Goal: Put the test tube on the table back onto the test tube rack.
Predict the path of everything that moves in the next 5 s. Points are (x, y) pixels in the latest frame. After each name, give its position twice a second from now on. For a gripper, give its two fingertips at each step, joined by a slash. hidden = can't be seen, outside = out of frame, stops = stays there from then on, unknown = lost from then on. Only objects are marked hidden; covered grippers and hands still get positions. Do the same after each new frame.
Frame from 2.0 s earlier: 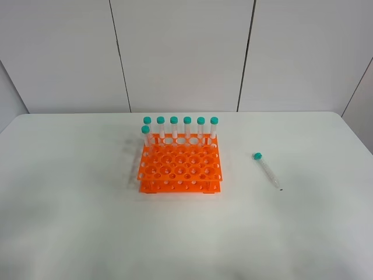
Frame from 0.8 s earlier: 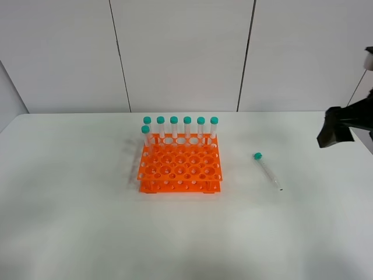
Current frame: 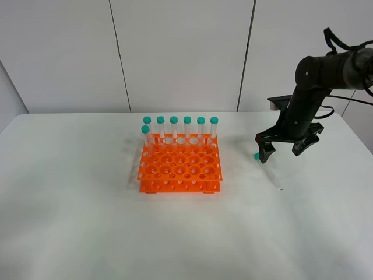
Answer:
clear test tube with teal cap: (268, 170) (268, 170) (268, 170) (268, 169) (283, 159) (266, 138) (230, 131) (209, 139) (192, 146) stops
left gripper: outside outside outside outside outside outside outside outside outside (94, 90)/(75, 106) (151, 87)/(136, 103)
right gripper: (263, 163)/(297, 155) (252, 177)/(283, 171) (255, 178)/(282, 172) (263, 176)/(278, 173) (282, 168)/(289, 165) (264, 149)/(270, 145) (228, 142)/(233, 137) (207, 150)/(213, 145) (191, 157)/(196, 152) stops

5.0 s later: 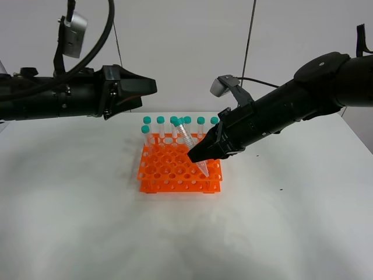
left gripper: (156, 86)/(141, 103) (183, 97)/(166, 109) (196, 111)/(178, 120) (196, 115)/(177, 124) (192, 116)/(179, 123) (189, 117)/(182, 121) stops
right gripper: (190, 157)/(196, 152) (190, 159)/(196, 153) (189, 157)/(195, 152) (188, 155)/(194, 150) (187, 156)/(193, 151) (184, 158)/(196, 151) (196, 152)/(216, 144) (241, 143)/(269, 135) (292, 139)/(334, 133) (310, 157)/(352, 152) (353, 216)/(372, 213)

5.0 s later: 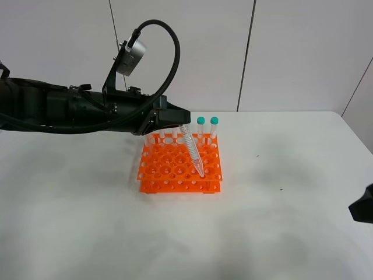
clear test tube with teal cap: (191, 146) (191, 146) (182, 138) (160, 118) (132, 100) (118, 91) (152, 108) (169, 121) (161, 128) (162, 134) (162, 138)
left gripper: (189, 117)/(182, 121) (189, 117)/(182, 121) (181, 109)/(174, 112) (160, 89)/(153, 92) (135, 77)/(128, 75) (121, 86)/(116, 72) (159, 102)/(155, 86) (183, 114)/(176, 100) (176, 121)/(168, 107) (177, 128)/(170, 114) (177, 132)/(170, 118)

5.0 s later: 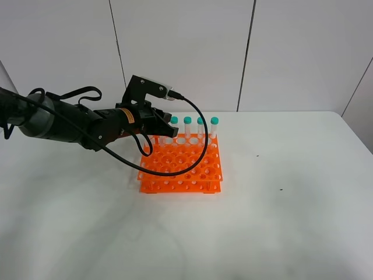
clear test tube with teal cap: (162, 138) (162, 143) (163, 148) (164, 148) (165, 148) (165, 148) (164, 147) stops
left gripper: (177, 132)/(170, 118) (175, 137)/(169, 122) (177, 145)/(170, 129) (177, 142)/(170, 130) (177, 143)/(170, 132) (177, 143)/(171, 132) (176, 126)/(172, 115) (150, 116)/(153, 106) (115, 115)/(128, 108) (64, 132)/(91, 133) (18, 148)/(50, 146)

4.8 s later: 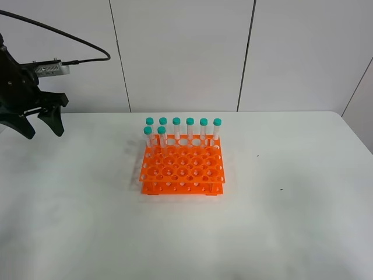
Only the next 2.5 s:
left gripper: (30, 139)/(60, 136) (0, 163)/(34, 162) outside outside outside outside

